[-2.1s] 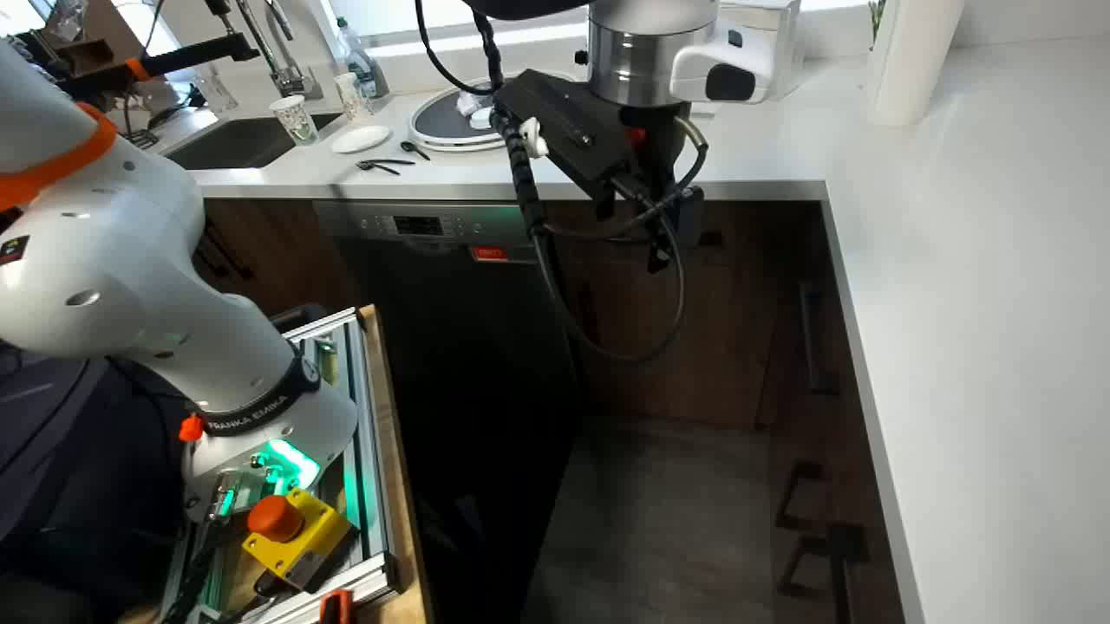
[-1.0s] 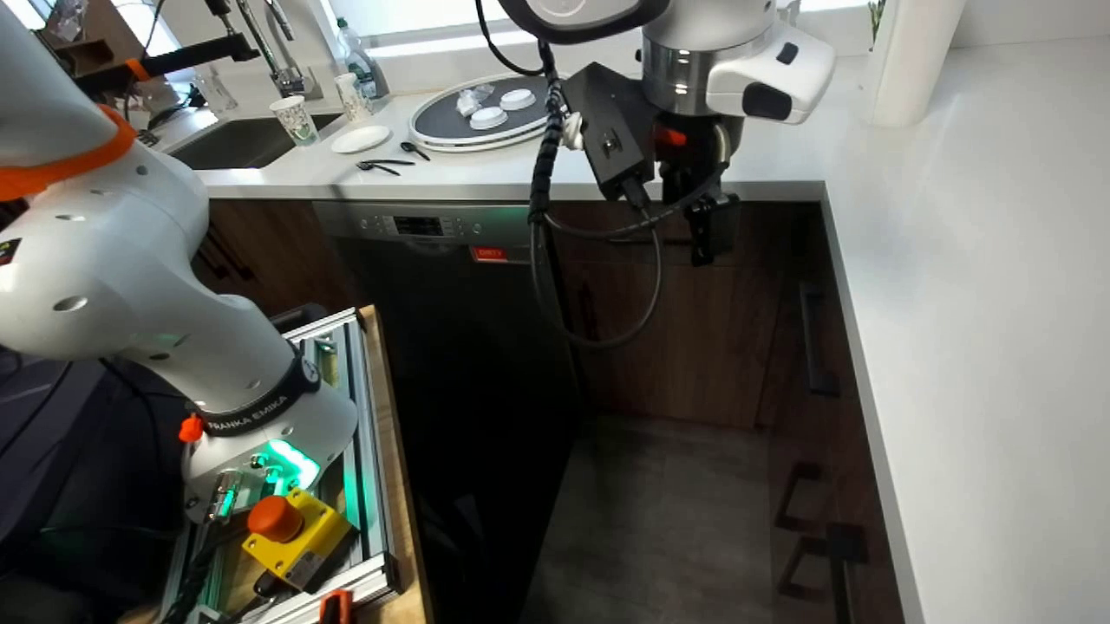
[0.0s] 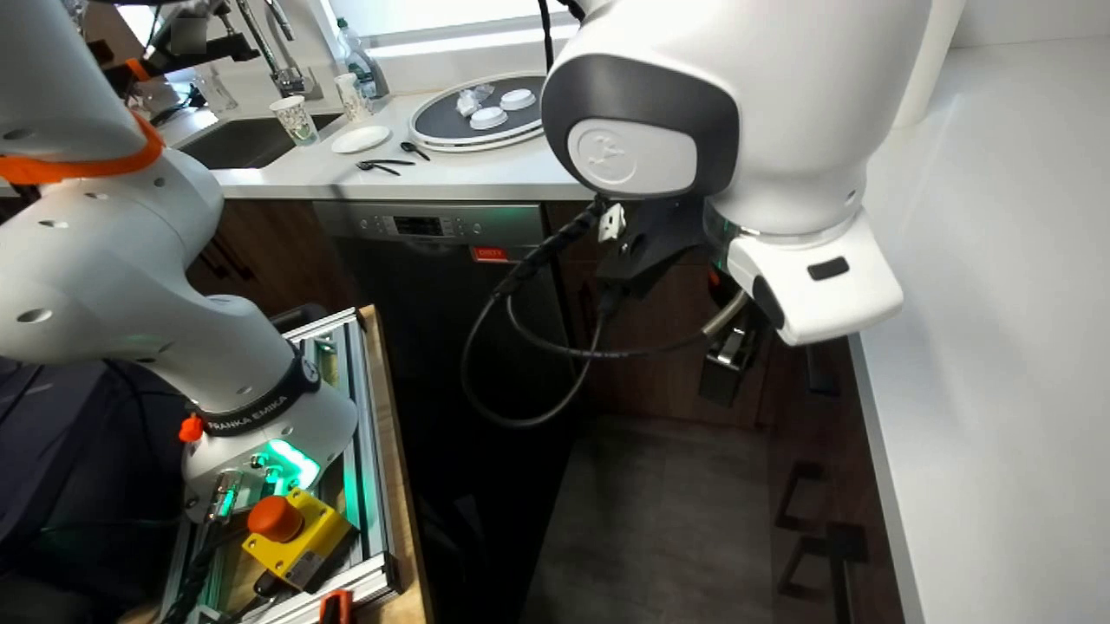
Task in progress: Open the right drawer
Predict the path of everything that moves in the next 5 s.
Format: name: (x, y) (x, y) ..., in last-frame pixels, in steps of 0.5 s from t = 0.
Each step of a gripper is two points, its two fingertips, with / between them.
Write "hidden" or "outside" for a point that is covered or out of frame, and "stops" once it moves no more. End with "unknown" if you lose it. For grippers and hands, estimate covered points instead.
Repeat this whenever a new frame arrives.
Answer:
gripper: (724, 397)/(755, 329) (721, 494)/(784, 434) (730, 515)/(802, 461) (728, 515)/(805, 467) (746, 532)/(848, 512) (728, 553)/(831, 555) (764, 559)/(865, 559) (764, 564)/(863, 564) (753, 549)/(846, 548) (762, 567)/(856, 571) (763, 588)/(855, 595)

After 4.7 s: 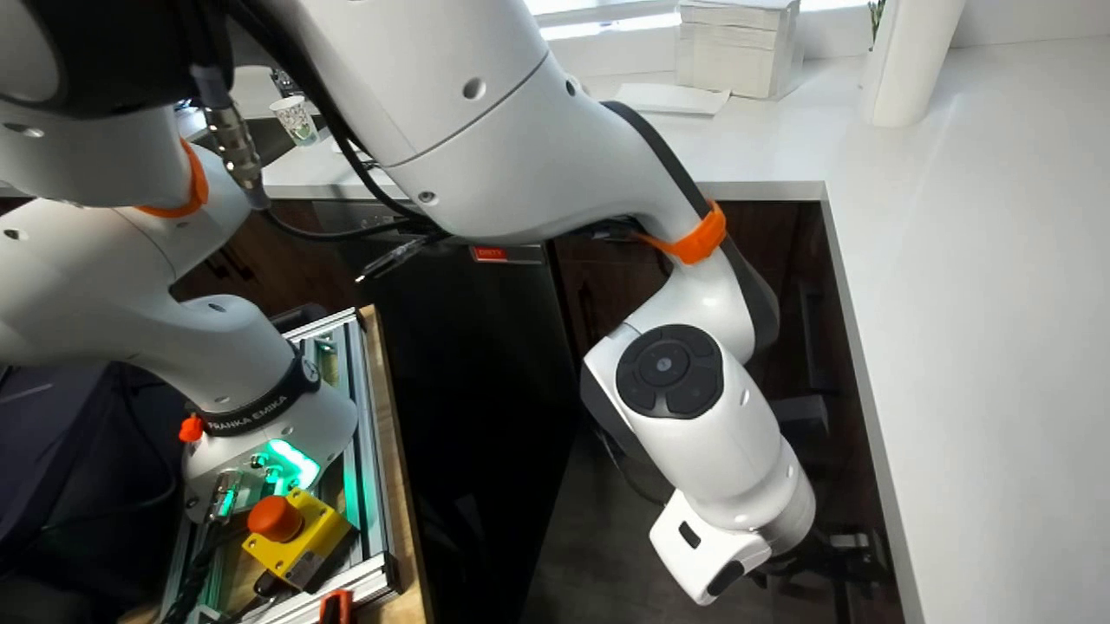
dark wood drawer with white interior: (865, 543) (865, 543) (862, 543) (850, 542) (836, 539) stops
gripper: (766, 580)/(860, 586) (757, 602)/(850, 611) (735, 604)/(827, 614) (702, 591)/(790, 602) (673, 582)/(756, 593) (679, 517)/(762, 516) (612, 508)/(689, 506) (567, 562)/(654, 534) (556, 579)/(642, 520) (595, 566)/(685, 495) (677, 538)/(744, 450)

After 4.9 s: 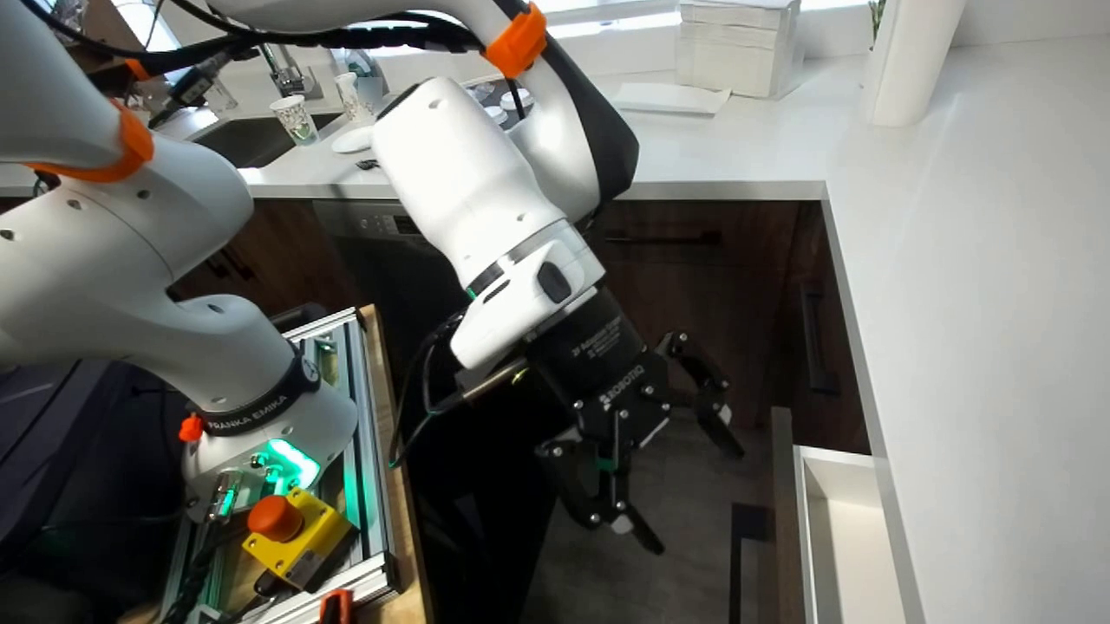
dark wood drawer with white interior: (829, 537) (829, 537) (829, 537) (829, 537) (829, 537) (829, 537) (823, 537) (813, 537) (777, 534) (749, 531) (730, 528)
gripper: (655, 546)/(728, 461) (788, 522)/(802, 459) (788, 548)/(788, 542) (822, 531)/(822, 530) (836, 540)/(836, 539) (839, 557)/(839, 556) (819, 565)/(819, 565) (781, 559)/(782, 558) (695, 537)/(695, 537) (642, 513)/(642, 512) (606, 496)/(606, 495)

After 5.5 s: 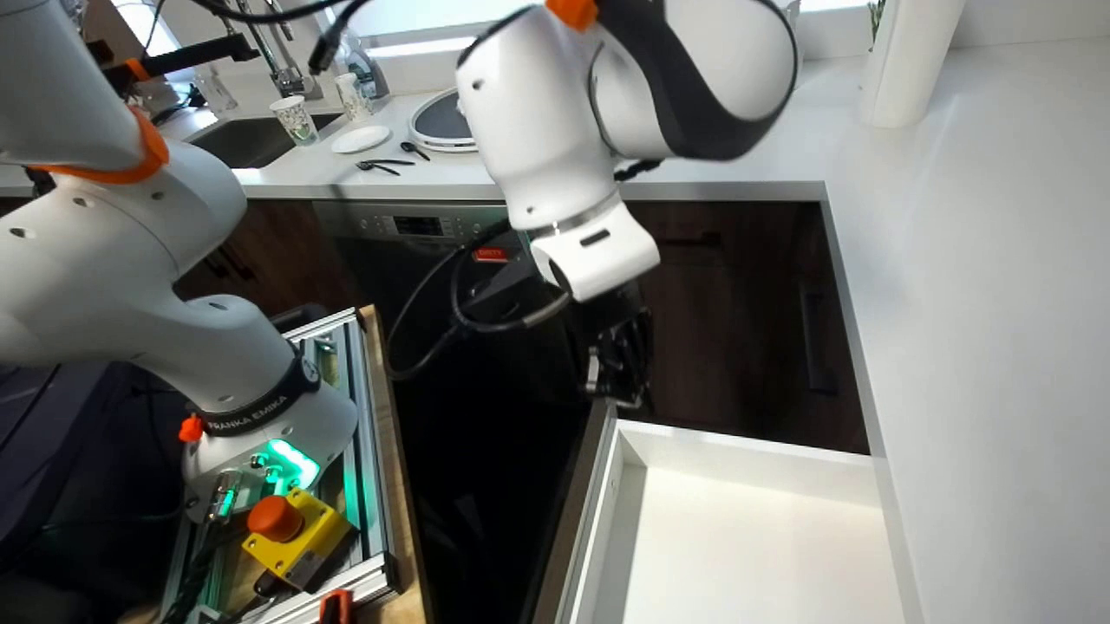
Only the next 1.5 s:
gripper: (645, 417)/(645, 416) (614, 303)/(622, 289) (491, 210)/(541, 192) (485, 208)/(544, 188)

